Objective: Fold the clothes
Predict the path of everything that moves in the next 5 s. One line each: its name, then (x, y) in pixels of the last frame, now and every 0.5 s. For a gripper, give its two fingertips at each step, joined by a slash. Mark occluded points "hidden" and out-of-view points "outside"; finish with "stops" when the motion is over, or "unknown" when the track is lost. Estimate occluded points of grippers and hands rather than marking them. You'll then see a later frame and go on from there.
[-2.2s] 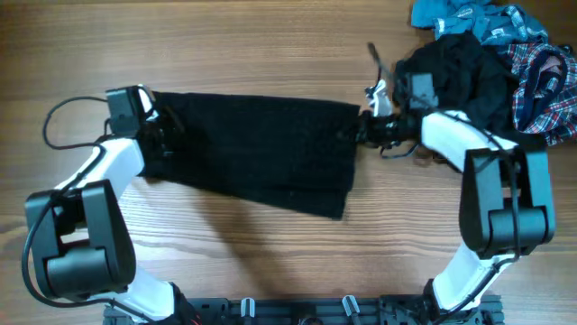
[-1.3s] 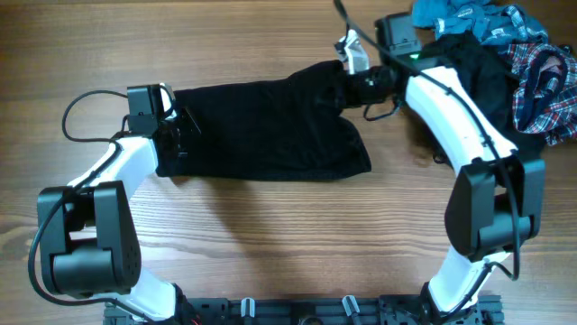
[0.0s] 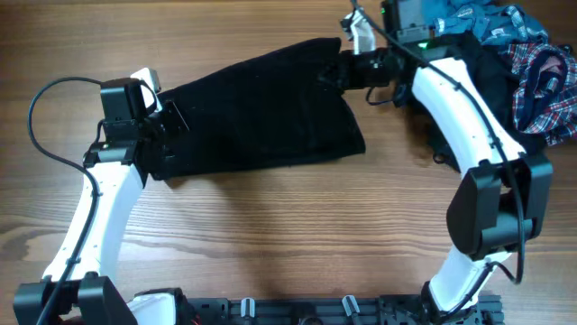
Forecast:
black garment: (263, 114) (293, 110) (290, 110) (288, 110) (270, 110) (242, 110) (227, 112) (207, 114) stops
robot's left gripper: (178, 111)/(183, 109) (170, 115)/(180, 111) (172, 119)/(180, 115) (181, 116)/(187, 113) (199, 123)/(200, 123) (199, 124)/(200, 124) (178, 94)/(179, 94) (170, 103)/(170, 103) (159, 121)/(159, 121) (143, 140)/(157, 133) (126, 128)/(144, 116)
robot's right gripper: (324, 76)/(325, 76) (360, 76)/(361, 76) (357, 79)/(358, 79) (347, 81)/(348, 81) (304, 63)/(304, 62) (237, 85)/(238, 85) (225, 80)/(225, 80) (217, 85)/(217, 84) (218, 87)/(219, 87) (219, 89)/(220, 88) (227, 83)/(228, 82)

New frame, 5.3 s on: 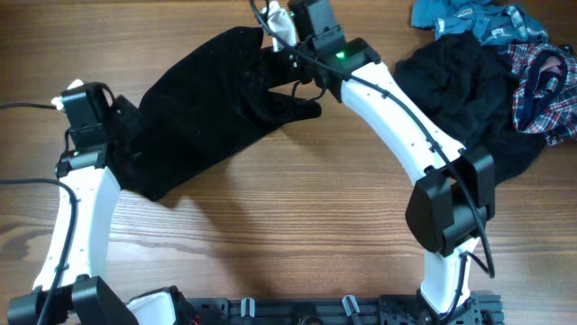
black garment: (211, 110) (251, 101) (264, 99) (254, 99) (240, 98) (226, 98) (257, 95) (281, 94) stops
robot's left gripper: (104, 128)/(128, 106) (116, 119)/(140, 98) (132, 109)/(160, 90) (94, 91)/(129, 67) (88, 89)/(125, 65) (68, 86)/(110, 60) (118, 91)/(155, 71) (166, 103)/(189, 90) (171, 95)/(174, 94) (184, 83)/(184, 83) (184, 111)/(184, 111)
robot's right gripper: (248, 69)/(249, 69) (308, 52)/(309, 52) (332, 54)/(333, 54) (263, 55)/(264, 54) (212, 78)/(213, 78) (229, 73)/(230, 73) (333, 52)/(334, 53) (338, 54)/(339, 54) stops

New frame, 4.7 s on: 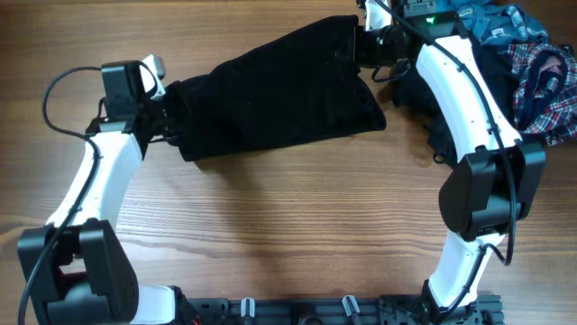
black garment: (281, 94) (281, 94) (266, 96) (240, 100) (231, 102) (226, 103) (224, 105) (224, 109) stops
robot's left gripper: (193, 100)/(193, 100) (182, 114)/(182, 114) (189, 133)/(189, 133) (191, 130)/(191, 130) (199, 128)/(199, 128) (199, 128)/(199, 128) (179, 124)/(179, 124) (145, 99)/(145, 99) (197, 75)/(197, 75) (187, 85)/(187, 85) (186, 93)/(186, 93)
robot's right gripper: (339, 54)/(340, 54) (339, 54)/(340, 54) (335, 54)/(336, 54) (254, 61)/(255, 61) (194, 90)/(195, 90) (176, 90)/(209, 80) (240, 38)/(268, 35) (224, 55)/(252, 48) (224, 82)/(249, 76) (238, 90)/(238, 90) (227, 121)/(227, 121)

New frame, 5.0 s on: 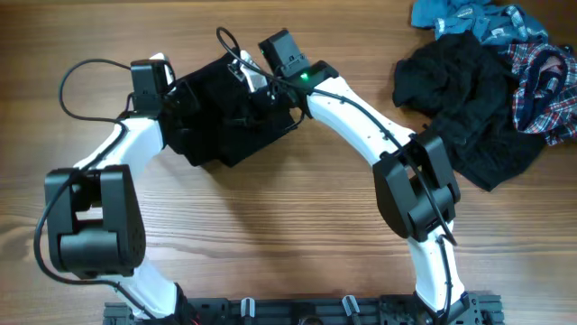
black garment: (227, 109) (224, 111) (226, 111) (229, 110) (229, 110) (229, 111) (228, 111) (228, 110) (229, 105) (228, 98) (227, 91)
robot's left gripper: (186, 93)/(186, 93) (176, 94)/(176, 94) (177, 95)/(177, 95) (181, 96)/(181, 96) (182, 97)/(182, 97) (182, 97)/(182, 97) (182, 97)/(182, 97) (182, 98)/(182, 98) (190, 108)/(190, 108) (209, 104)/(209, 104) (215, 132)/(215, 132)
robot's right gripper: (227, 121)/(227, 121) (235, 140)/(235, 140) (251, 90)/(263, 89) (276, 75)/(291, 70) (272, 92)/(292, 85) (263, 99)/(276, 91) (243, 112)/(254, 103) (253, 103)/(261, 97) (255, 101)/(257, 100) (248, 94)/(252, 94) (252, 87)/(255, 87)

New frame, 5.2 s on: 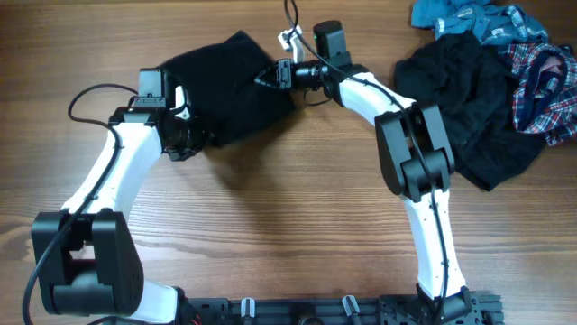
black garment: (227, 88) (227, 85) (232, 83) (234, 82) (234, 82) (234, 82) (234, 82) (234, 82) (234, 82) (234, 82) (216, 79)
robot's left gripper: (210, 137)/(210, 137) (195, 116)/(195, 116) (150, 112)/(150, 112) (145, 93)/(145, 93) (209, 52)/(213, 52) (288, 57)/(313, 60) (290, 53)/(330, 68) (293, 53)/(328, 73) (276, 73)/(310, 88) (269, 84)/(302, 96) (231, 86)/(263, 98)
robot's right gripper: (257, 77)/(261, 78) (261, 82)/(266, 85) (269, 81)/(287, 88) (280, 66)/(311, 77) (357, 28)/(385, 48) (373, 39)/(401, 61) (386, 48)/(414, 69) (386, 52)/(414, 73) stops

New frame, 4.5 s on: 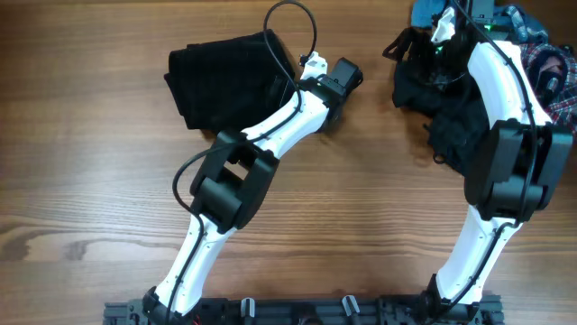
black garment: (234, 82) (216, 79) (191, 68) (165, 57) (151, 51) (135, 25) (113, 7) (77, 9) (50, 7) (56, 8) (66, 11)
robot's left gripper: (269, 84)/(302, 96) (231, 86)/(263, 98) (227, 91)/(229, 91) (209, 67)/(212, 67) (157, 26)/(160, 26) outside outside outside outside outside outside
robot's right gripper: (386, 54)/(414, 75) (386, 54)/(414, 75) (386, 52)/(414, 73) (385, 54)/(414, 75) (374, 56)/(403, 76) (360, 58)/(390, 77) (348, 62)/(378, 79) (340, 66)/(371, 82) (336, 74)/(367, 87) stops

